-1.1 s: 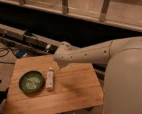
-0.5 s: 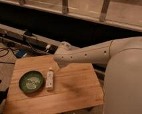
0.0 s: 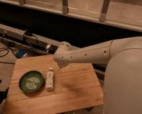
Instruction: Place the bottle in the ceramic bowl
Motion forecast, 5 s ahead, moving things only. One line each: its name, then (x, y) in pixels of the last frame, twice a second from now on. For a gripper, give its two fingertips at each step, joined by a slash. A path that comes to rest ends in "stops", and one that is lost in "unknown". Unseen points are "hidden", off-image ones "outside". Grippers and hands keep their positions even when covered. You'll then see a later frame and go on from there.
robot's right gripper: (57, 70)/(69, 62) (57, 70)/(69, 62) (56, 71)/(69, 63) (56, 71)/(69, 62) (50, 73)/(62, 63) (49, 75)/(61, 66) (46, 78)/(59, 69) (45, 77)/(58, 68) (41, 78)/(53, 68) (43, 77)/(55, 68) (47, 76)/(59, 67)

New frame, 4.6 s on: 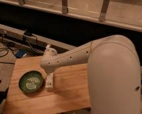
small white bottle: (50, 80) (50, 80) (50, 80) (50, 80) (50, 80) (50, 79) (51, 79) (53, 75) (48, 71) (41, 71) (33, 76)
robot's right gripper: (44, 77)/(56, 67) (47, 77)/(59, 67) (47, 77)/(59, 68) (45, 78)/(57, 69) (44, 80)/(56, 71) (45, 82)/(56, 73) (49, 80)/(53, 77) (52, 74)/(53, 74) (48, 69)/(49, 69) (39, 70)/(40, 70) (30, 76)/(31, 75)

